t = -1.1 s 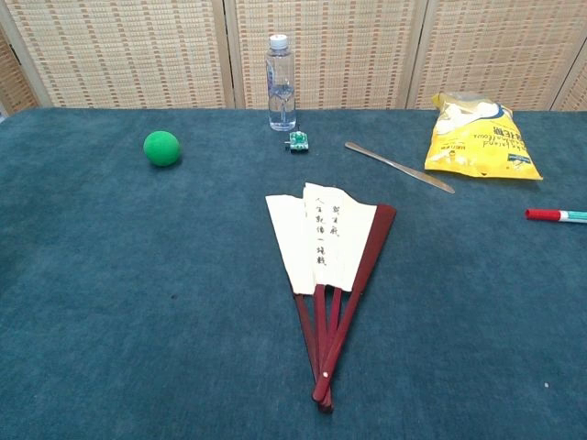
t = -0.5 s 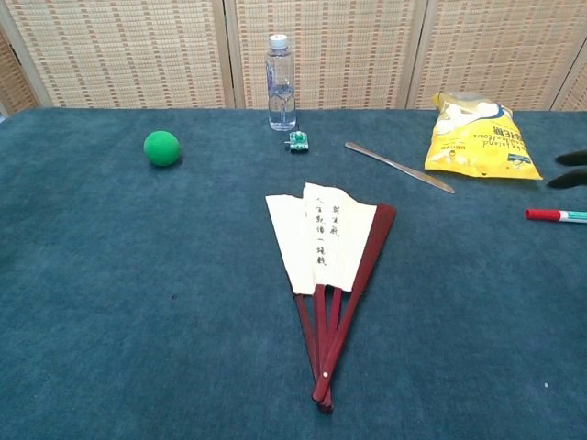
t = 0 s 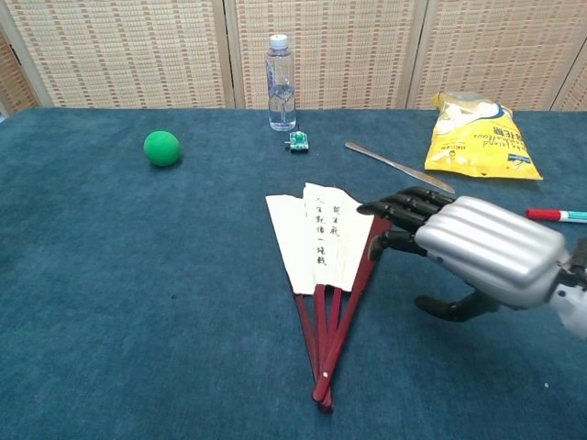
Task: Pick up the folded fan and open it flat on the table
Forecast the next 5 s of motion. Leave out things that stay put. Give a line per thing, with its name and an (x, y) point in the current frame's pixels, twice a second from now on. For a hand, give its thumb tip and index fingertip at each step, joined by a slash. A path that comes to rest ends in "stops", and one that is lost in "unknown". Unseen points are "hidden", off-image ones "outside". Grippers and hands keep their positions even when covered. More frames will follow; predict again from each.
red and white folding fan: (327, 273) (327, 273) (331, 273) (313, 242) (253, 167) (192, 140) (143, 126) (134, 133) (154, 142) (176, 138) (199, 139)
right robot hand: (417, 301)/(372, 257) (369, 301)/(337, 270) (356, 296)/(352, 280) (327, 258)/(333, 247) (267, 178)/(287, 170) (211, 152)/(229, 140) (158, 134)/(175, 120) (142, 137)/(159, 122) (161, 126)/(176, 106) (204, 108)/(217, 88) (249, 94)/(262, 73)
left robot hand: outside outside outside outside outside (34, 216)/(56, 172) (84, 216)/(119, 178) (114, 194)/(132, 168) (103, 175)/(99, 160) (71, 149)/(66, 135) (29, 118)/(30, 100)

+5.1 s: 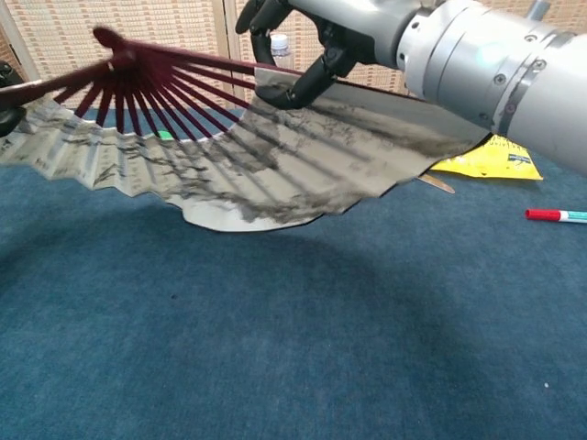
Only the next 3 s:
red and white folding fan: (204, 139) (195, 115) (220, 121) (252, 172) (279, 224) (293, 251) (293, 251)
right robot hand: (258, 91)/(271, 70) (252, 80)/(269, 57) (286, 108)/(301, 92) (337, 175)/(337, 156) (395, 247)/(355, 195) (482, 287)/(406, 185) (553, 283)/(484, 172)
left robot hand: (21, 112)/(23, 93) (8, 88)/(14, 71) (16, 117)/(21, 97) (33, 188)/(30, 153) (39, 237)/(33, 194) (32, 244)/(31, 203) outside

